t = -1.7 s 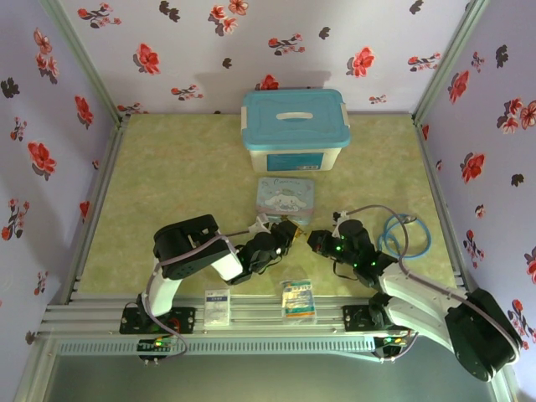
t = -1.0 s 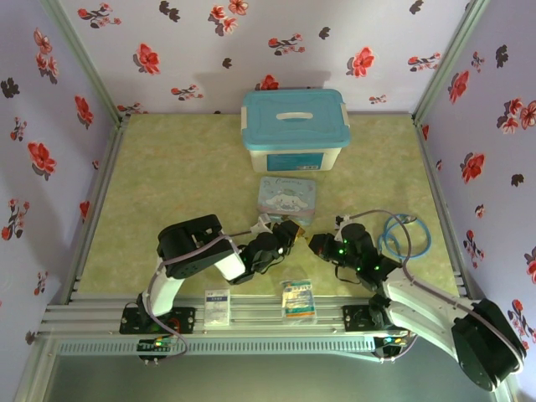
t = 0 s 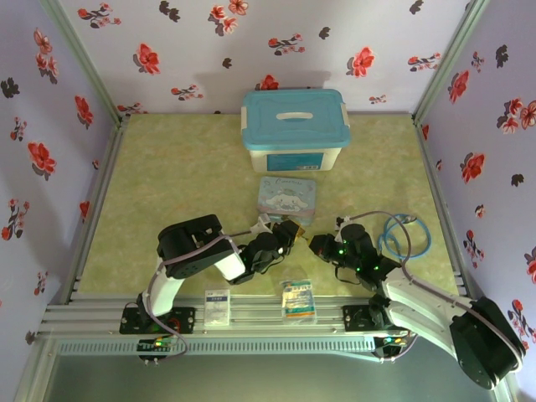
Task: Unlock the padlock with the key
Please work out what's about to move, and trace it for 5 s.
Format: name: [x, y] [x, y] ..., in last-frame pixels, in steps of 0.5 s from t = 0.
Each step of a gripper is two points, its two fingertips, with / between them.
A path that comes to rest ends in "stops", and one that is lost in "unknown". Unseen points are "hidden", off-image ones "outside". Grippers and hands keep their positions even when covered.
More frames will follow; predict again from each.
robot's right gripper: [310, 241]/[310, 241] [310, 239]/[310, 239] [311, 239]/[311, 239] [309, 237]/[309, 237] [310, 236]/[310, 236] [306, 235]/[306, 235] [309, 233]/[309, 233] [306, 231]/[306, 231] [299, 227]/[299, 227] [309, 236]/[316, 240] [306, 234]/[317, 233]

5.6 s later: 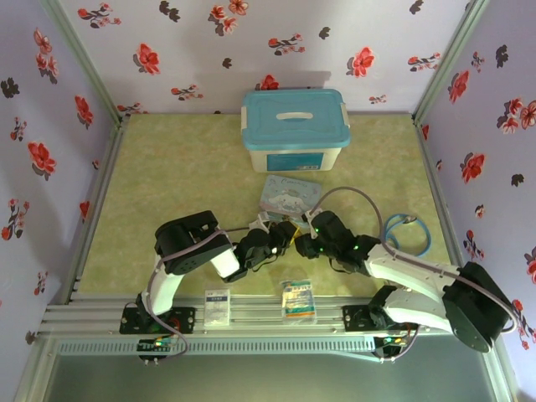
brass padlock: [291, 229] [289, 229] [287, 229] [285, 229] [283, 228] [281, 229] hidden [276, 229] [275, 229] [272, 231] hidden
small key: [299, 242] hidden hidden hidden [289, 241] hidden hidden [283, 244] [281, 245] [279, 246] hidden
light blue cartoon tin box: [290, 201] [290, 201] [289, 200] [288, 200] [286, 200] [285, 201] [285, 202] [284, 202] [283, 203] [281, 204] [266, 203]
robot's left gripper: [298, 229]/[299, 227] [298, 229]/[299, 227] [296, 229]/[296, 227] [292, 230]/[293, 228] [290, 231]/[291, 229] [288, 232]/[289, 230] [286, 231]/[287, 229] [284, 232]/[285, 230] [282, 233]/[283, 232] [277, 236]/[279, 235] [265, 237]/[268, 236]
robot's right gripper: [299, 241]/[307, 237] [298, 243]/[303, 240] [296, 242]/[298, 241] [291, 245]/[291, 245] [286, 245]/[290, 246] [287, 246]/[294, 245] [289, 242]/[292, 240] [288, 243]/[288, 243] [282, 246]/[287, 246] [292, 228]/[303, 228] [296, 222]/[308, 223]

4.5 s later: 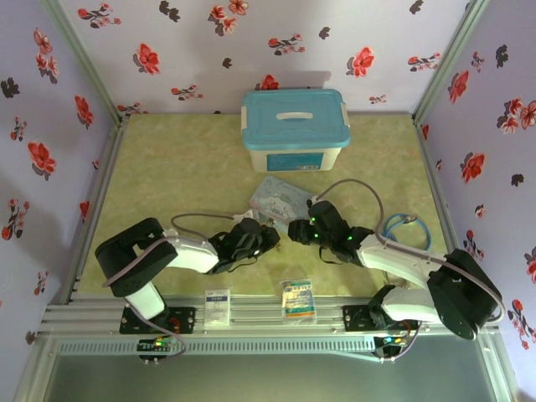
brass padlock: [272, 231] hidden hidden hidden hidden hidden [260, 237] hidden hidden hidden hidden
small key: [279, 246] hidden hidden hidden hidden hidden [255, 252] hidden hidden hidden hidden
light blue cartoon tin box: [281, 204] [266, 203] stops
robot's left gripper: [277, 236]/[279, 235] [265, 237]/[268, 236] [257, 241]/[263, 241] [253, 245]/[261, 246] [255, 247]/[262, 250] [262, 247]/[271, 250] [240, 216]/[263, 217] [225, 215]/[248, 213] [217, 222]/[240, 219] [211, 217]/[234, 213] [214, 216]/[237, 212]
robot's right gripper: [292, 227]/[303, 228] [297, 222]/[308, 223] [297, 222]/[307, 223] [297, 224]/[307, 225] [297, 224]/[306, 225] [299, 227]/[309, 228] [291, 232]/[306, 233] [251, 240]/[267, 238] [254, 242]/[267, 240] [258, 243]/[267, 243] [265, 246]/[276, 246]

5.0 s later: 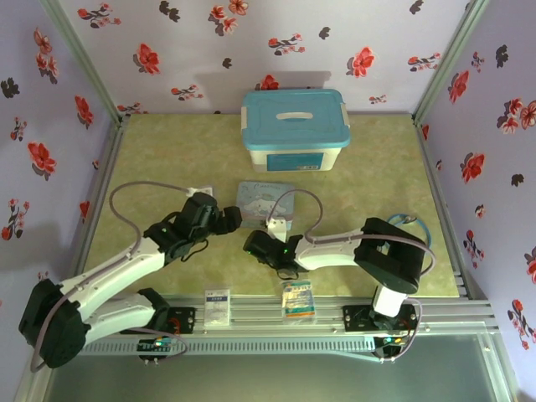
brass padlock: hidden [264, 235] [266, 233] [263, 229] [262, 224] [266, 217] [278, 216] [284, 217] [295, 213] hidden [328, 234]
light blue cartoon tin box: [265, 204] [266, 204] [266, 202] [266, 198] [264, 194] [264, 190] [268, 191] stops
robot's left gripper: [214, 216]/[236, 212] [220, 209]/[243, 205] [229, 203]/[250, 201] [230, 200]/[246, 199] [231, 197]/[245, 198] [233, 196]/[243, 196] [233, 195]/[243, 196] [229, 194]/[246, 190] [243, 190]/[251, 187] [232, 184]/[243, 181] [230, 176]/[241, 171]
robot's right gripper: [265, 246]/[276, 246] [269, 246]/[276, 246] [269, 243]/[276, 245] [265, 236]/[271, 238] [264, 230]/[269, 233] [266, 216]/[270, 220] [281, 212]/[284, 216] [278, 215]/[282, 219] [294, 213]/[297, 217] [303, 216]/[307, 220] [321, 232]/[327, 233]

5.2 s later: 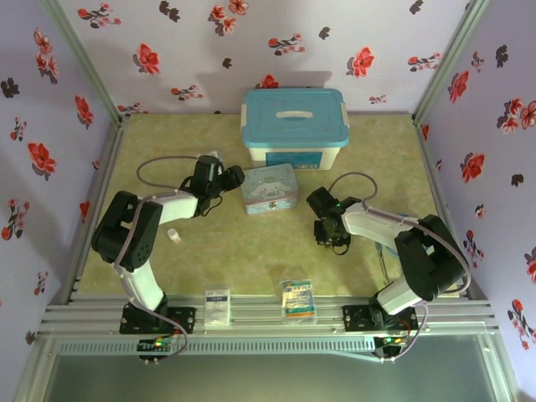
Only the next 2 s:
robot's left gripper: [227, 177]/[240, 172] [201, 172]/[220, 165] [133, 193]/[164, 185] [136, 193]/[165, 187] [142, 188]/[171, 183]
robot's right gripper: [326, 240]/[332, 240] [327, 241]/[343, 240] [367, 186]/[397, 195] stops

